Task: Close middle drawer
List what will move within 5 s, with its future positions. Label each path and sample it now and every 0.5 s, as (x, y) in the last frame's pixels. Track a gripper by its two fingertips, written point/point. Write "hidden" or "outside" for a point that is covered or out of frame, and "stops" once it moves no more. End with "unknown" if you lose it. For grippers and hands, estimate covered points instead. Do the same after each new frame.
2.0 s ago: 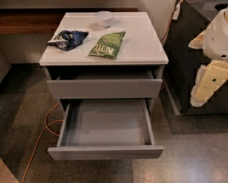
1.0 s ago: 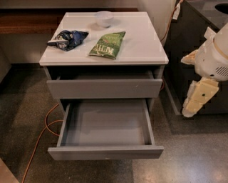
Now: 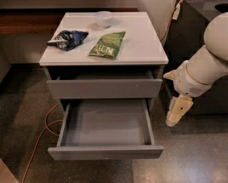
robot gripper: (164, 76)/(170, 125) (159, 83)/(163, 129) (151, 92)/(154, 135) (143, 101)/(145, 142) (137, 108)/(140, 148) (133, 114)/(136, 153) (130, 120)/(132, 158) (126, 128)/(127, 151) (122, 136)/(123, 149) (117, 142)/(118, 150) (112, 149)/(113, 151)

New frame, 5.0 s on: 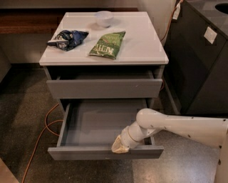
grey drawer: (106, 129) (106, 129) (106, 129) (106, 129) (106, 129) (106, 128) (106, 125) (106, 121) (106, 119) (106, 116) (106, 114)
robot gripper: (112, 149)/(113, 151) (109, 152)/(110, 154) (107, 155)/(108, 158) (104, 159)/(105, 161) (104, 159)/(105, 162) (106, 157)/(107, 160) (111, 152)/(112, 155) (114, 146)/(115, 148) (116, 141)/(116, 144) (116, 137)/(117, 140) (116, 133)/(117, 136)

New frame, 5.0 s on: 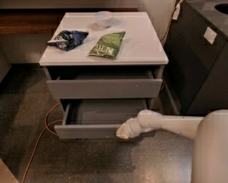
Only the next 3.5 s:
grey drawer: (106, 114) (106, 112) (106, 109) (106, 107) (106, 105) (106, 104) stops
robot gripper: (116, 133)/(117, 136) (116, 130)/(117, 132) (116, 126)/(117, 128) (116, 123)/(117, 125) (116, 119)/(117, 121) (116, 117)/(117, 119) (116, 115)/(116, 118) (116, 118)/(117, 120)

